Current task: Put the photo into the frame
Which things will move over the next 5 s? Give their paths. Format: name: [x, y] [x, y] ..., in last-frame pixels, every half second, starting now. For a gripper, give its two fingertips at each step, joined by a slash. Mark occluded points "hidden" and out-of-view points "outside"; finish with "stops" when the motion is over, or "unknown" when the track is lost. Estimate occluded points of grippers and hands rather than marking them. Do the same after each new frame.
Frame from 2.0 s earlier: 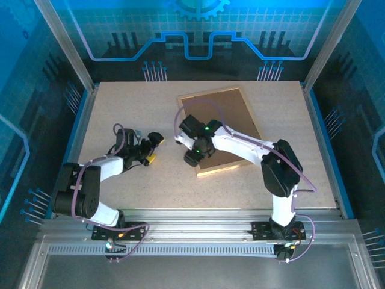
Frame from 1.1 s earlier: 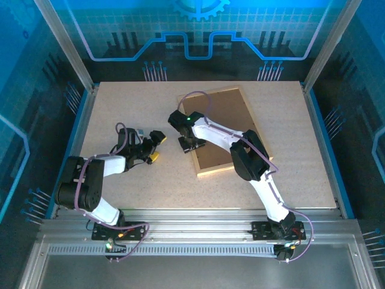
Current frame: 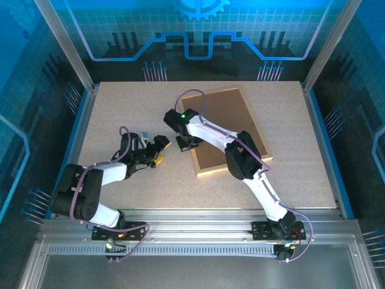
robot's left gripper: [163, 156]/[170, 143] [171, 158]/[176, 147] [175, 160]/[180, 150] [175, 160]/[181, 150] [186, 163]/[193, 153] [188, 167]/[197, 157] [190, 165]/[199, 155] [190, 165]/[199, 155] [190, 165]/[199, 155] [182, 160]/[192, 149] [167, 152]/[176, 140]
robot's right gripper: [192, 147]/[192, 147] [192, 146]/[192, 146] [192, 142]/[192, 142] [213, 137]/[219, 135] [252, 134]/[268, 134] [262, 138]/[272, 140] [263, 142]/[268, 142] [262, 143]/[264, 143] [263, 143]/[263, 143] [236, 145]/[238, 144] [204, 166]/[209, 156]

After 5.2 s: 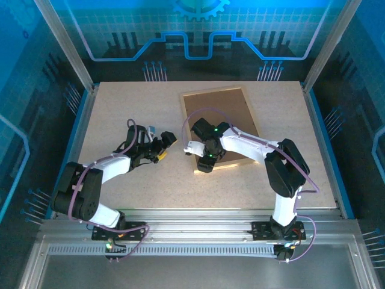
robot's left gripper: [166, 152]/[176, 141] [167, 154]/[176, 142] [168, 155]/[177, 142] [169, 154]/[177, 142] [175, 158]/[183, 146] [178, 156]/[185, 143] [175, 151]/[182, 137] [179, 147]/[186, 133] [181, 144]/[187, 131] stops
robot's right gripper: [203, 169]/[206, 158] [200, 173]/[201, 160] [202, 173]/[202, 161] [200, 166]/[200, 165] [200, 165]/[200, 165] [200, 166]/[200, 166] [201, 167]/[201, 167] [200, 164]/[200, 164] [199, 167]/[200, 156] stops

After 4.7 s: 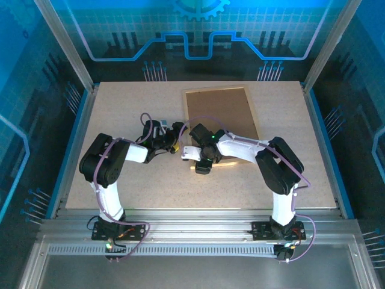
wooden picture frame with photo: [223, 123] [223, 122] [224, 122] [224, 121] [224, 120] [227, 120] [230, 120] stops
robot's left gripper: [181, 143]/[187, 130] [181, 143]/[187, 130] [182, 143]/[187, 130] [183, 142]/[188, 130] [192, 142]/[197, 132] [195, 141]/[197, 135] [198, 140]/[200, 137] [200, 139]/[201, 136] [199, 139]/[200, 136] [198, 137]/[199, 134] [197, 139]/[201, 127]
robot's right gripper: [200, 170]/[201, 158] [198, 162]/[198, 162] [199, 161]/[199, 161] [198, 158]/[198, 158] [195, 156]/[195, 156] [197, 154]/[197, 151] [197, 162]/[209, 143] [195, 168]/[204, 148] [204, 164]/[212, 147] [203, 148]/[205, 143] [205, 146]/[206, 141]

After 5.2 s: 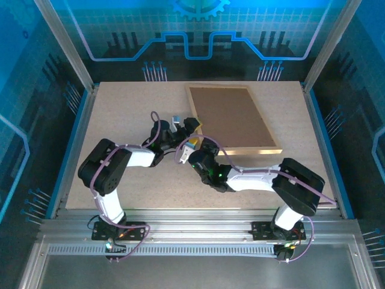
wooden picture frame with photo: [232, 116] [233, 108] [232, 101] [239, 99] [242, 99] [227, 103] [214, 106] [209, 111] [207, 118] stops
robot's left gripper: [196, 139]/[201, 125] [165, 129]/[170, 115] [163, 132]/[170, 118] [164, 136]/[170, 122] [164, 136]/[170, 122] [164, 137]/[170, 123] [163, 140]/[170, 126] [164, 144]/[173, 130] [166, 146]/[175, 132] [166, 145]/[176, 132] [172, 151]/[182, 138]
robot's right gripper: [206, 144]/[207, 139] [209, 126]/[212, 121] [209, 110]/[214, 105] [239, 98]/[247, 96] [258, 112]/[264, 114] [250, 121]/[254, 124] [241, 127]/[243, 131] [237, 135]/[240, 139] [233, 146]/[241, 154] [239, 143]/[255, 154] [232, 134]/[249, 140]

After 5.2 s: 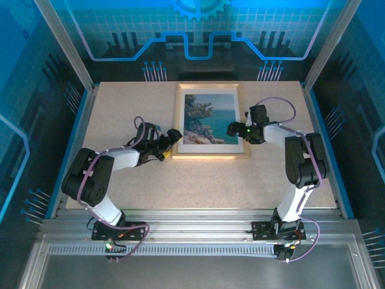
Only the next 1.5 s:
robot's left gripper: [171, 151]/[181, 138] [135, 131]/[150, 120] [121, 136]/[140, 130] [123, 145]/[143, 143]
robot's right gripper: [230, 132]/[247, 137] [255, 128]/[274, 132] [258, 136]/[279, 138] [253, 135]/[274, 135]

